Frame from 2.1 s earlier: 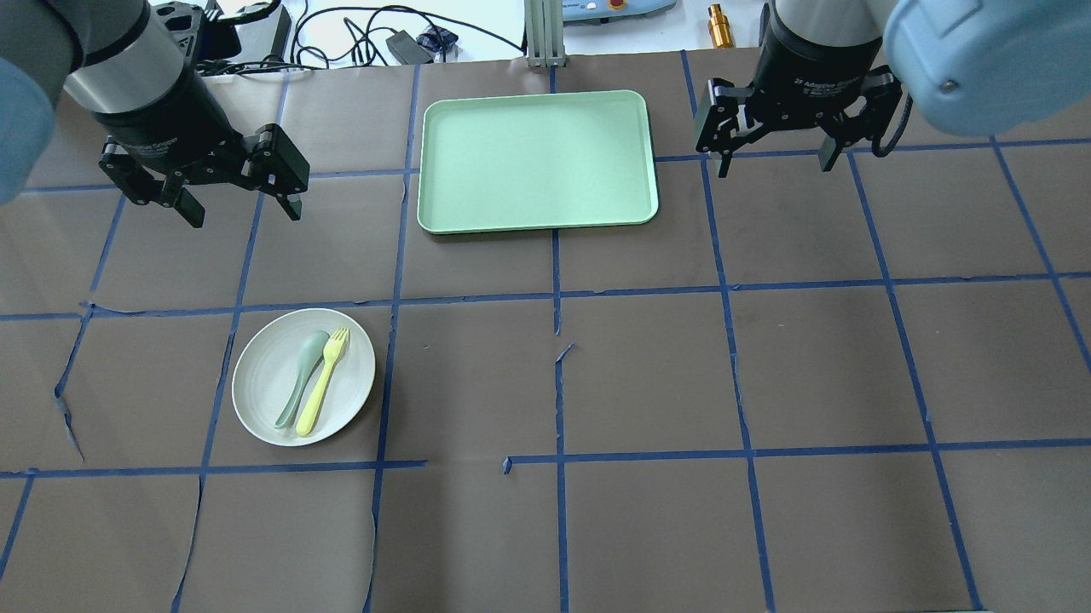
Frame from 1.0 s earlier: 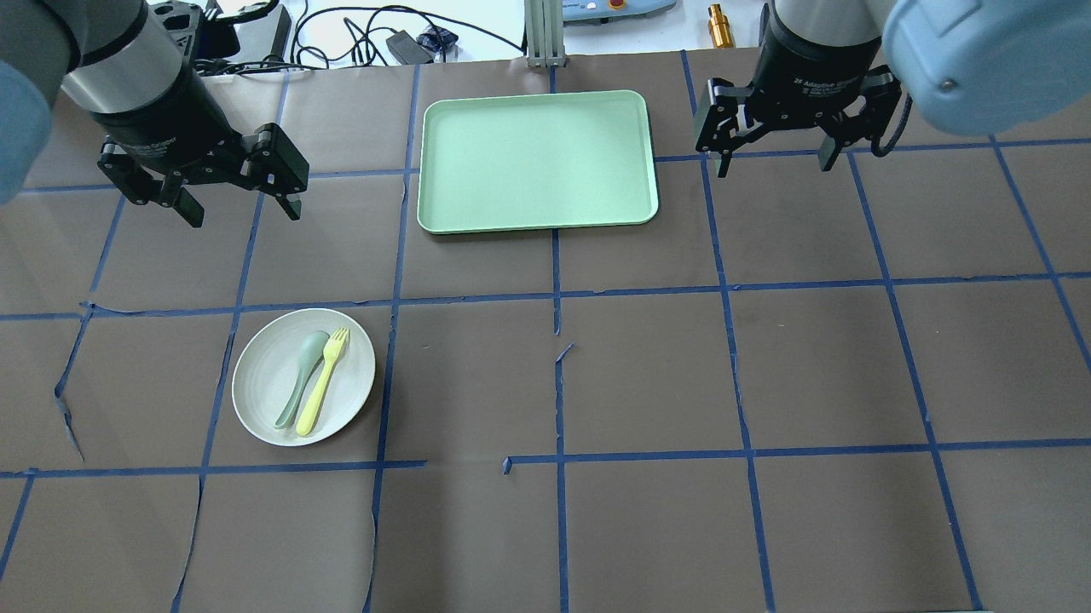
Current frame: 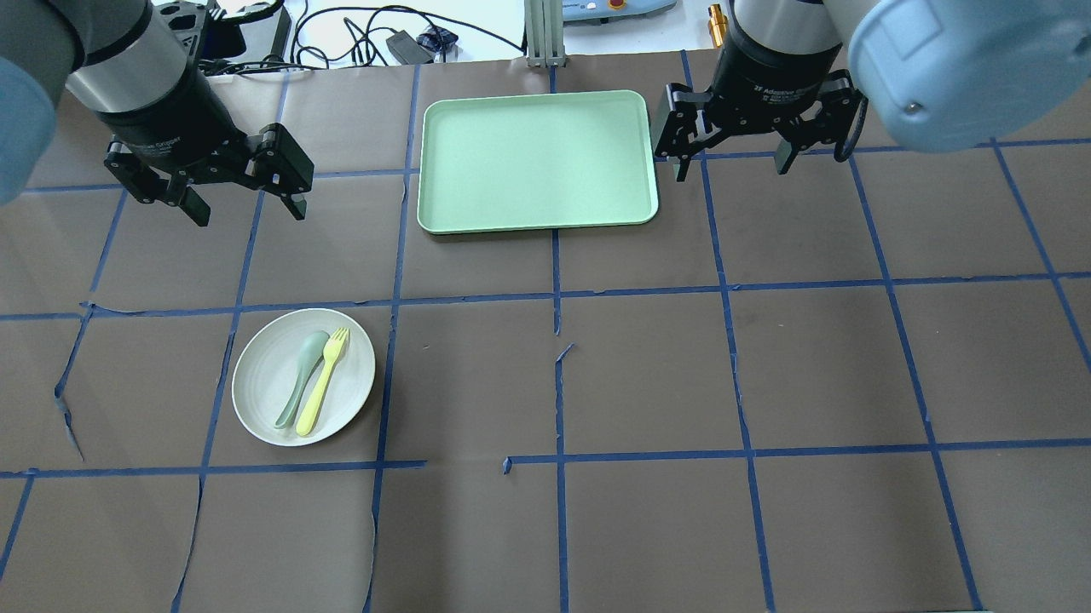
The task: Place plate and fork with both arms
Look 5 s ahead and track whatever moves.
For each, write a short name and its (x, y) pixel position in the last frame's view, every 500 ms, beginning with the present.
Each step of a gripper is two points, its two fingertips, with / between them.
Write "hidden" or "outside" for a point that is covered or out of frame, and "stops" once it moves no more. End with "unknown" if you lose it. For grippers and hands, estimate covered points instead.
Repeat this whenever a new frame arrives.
white round plate: (303, 376) (303, 376) (303, 376) (303, 376) (303, 376) (303, 376) (303, 376) (304, 369) (306, 357) (317, 316) (370, 237)
yellow fork: (322, 381) (322, 381) (322, 381) (322, 381) (322, 381) (322, 381) (322, 381) (323, 374) (325, 363) (335, 321) (388, 243)
pale green spoon: (302, 376) (302, 376) (302, 376) (302, 376) (302, 376) (302, 376) (302, 376) (302, 369) (303, 359) (314, 320) (365, 244)
robot's left gripper: (211, 219)/(299, 213) (210, 220)/(299, 213) (185, 236)/(265, 238) (167, 305)/(231, 308) (193, 349)/(251, 350) (210, 371)/(247, 370) (227, 378)/(244, 378) (234, 379)/(241, 379) (235, 373)/(237, 373) (245, 318)/(248, 317) (298, 241)/(299, 241)

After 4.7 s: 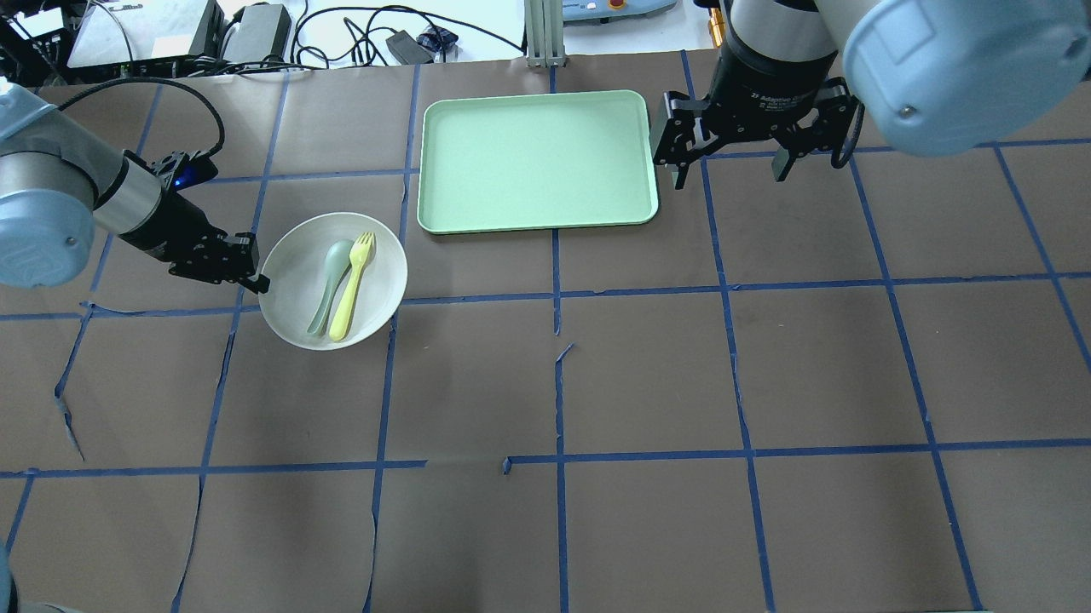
white round plate: (332, 281) (396, 207) (468, 165) (518, 144) (525, 150) stops
yellow fork: (351, 286) (413, 214) (481, 172) (528, 152) (534, 157) stops
pale green spoon: (329, 284) (391, 217) (462, 176) (511, 156) (515, 161) (516, 166) stops
robot's left gripper: (263, 289)/(265, 288) (328, 213)/(330, 213) (404, 171)/(406, 170) (454, 149)/(456, 148) (465, 155)/(467, 155) (456, 157)/(476, 152) (388, 139)/(444, 126) (311, 141)/(384, 131) (297, 160)/(382, 151) (298, 205)/(387, 200) (296, 207)/(386, 202)
robot's right gripper: (683, 179)/(774, 173) (682, 180)/(774, 173) (682, 180)/(774, 174) (682, 180)/(774, 174) (683, 180)/(775, 174) (685, 180)/(776, 173) (685, 179)/(777, 173) (685, 179)/(777, 172) (685, 179)/(777, 172) (683, 176)/(775, 170) (630, 161)/(710, 160)

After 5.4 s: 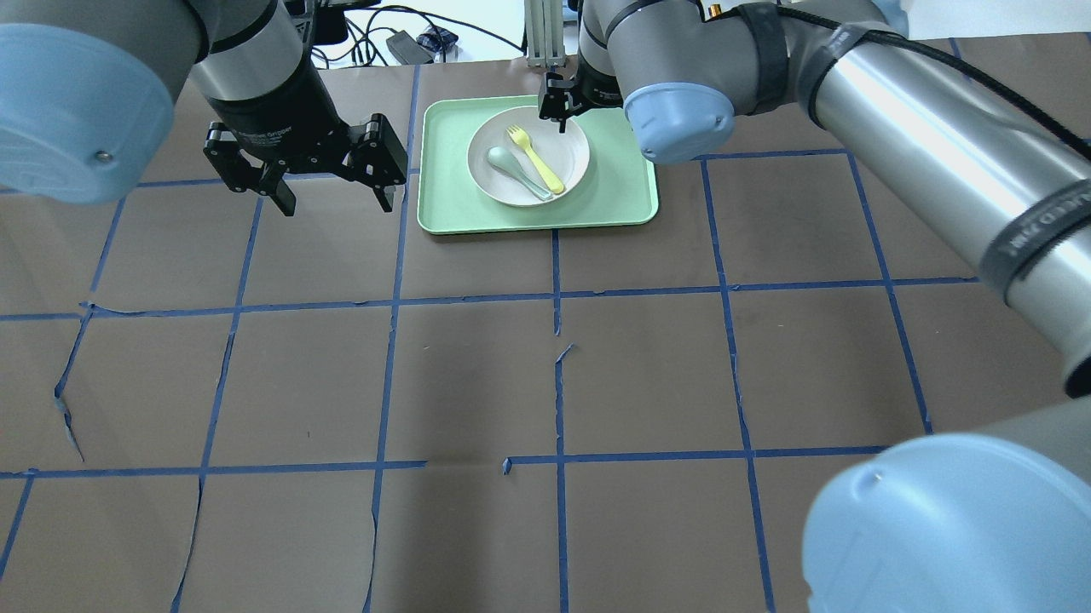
robot's right gripper: (568, 123)/(635, 121) (512, 122)/(568, 111) (509, 162)/(556, 136) (514, 162)/(554, 131) (526, 157)/(555, 134) (531, 154)/(558, 132) (534, 162)/(560, 142) (537, 164)/(558, 147) (543, 162)/(556, 152) stops

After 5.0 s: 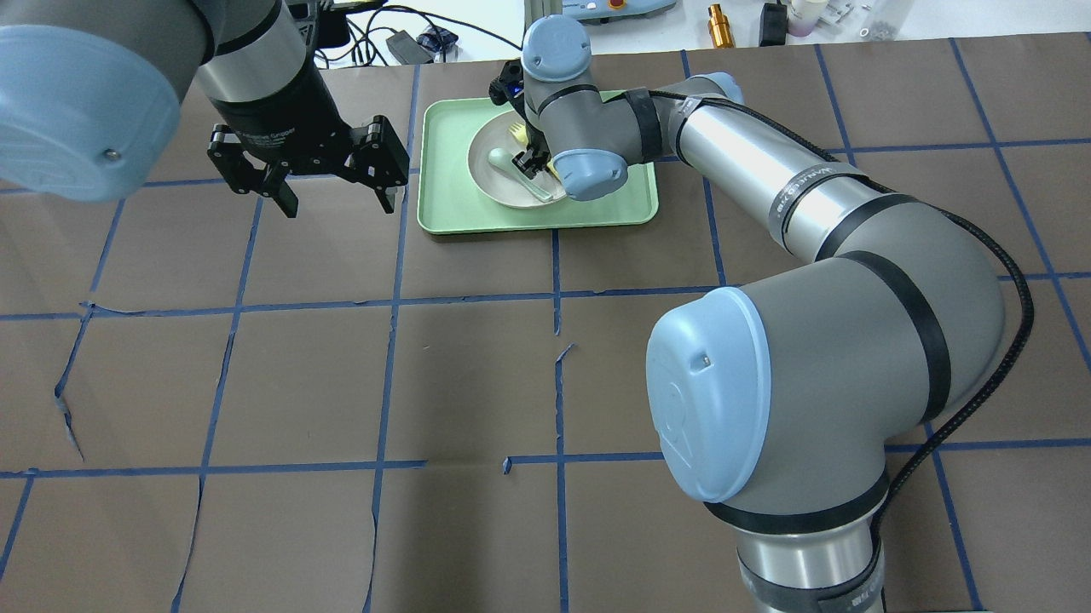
yellow fork: (540, 155) (563, 157) (596, 160) (621, 163) stops
robot's right gripper: (547, 166)/(560, 155) (552, 158)/(563, 150) (606, 169)/(619, 165) (617, 171)/(630, 171) (615, 166)/(638, 166) (611, 133)/(667, 129) (639, 131)/(707, 122) (676, 133)/(760, 123) (689, 137)/(780, 125) (705, 174)/(798, 162) (709, 188)/(803, 176)

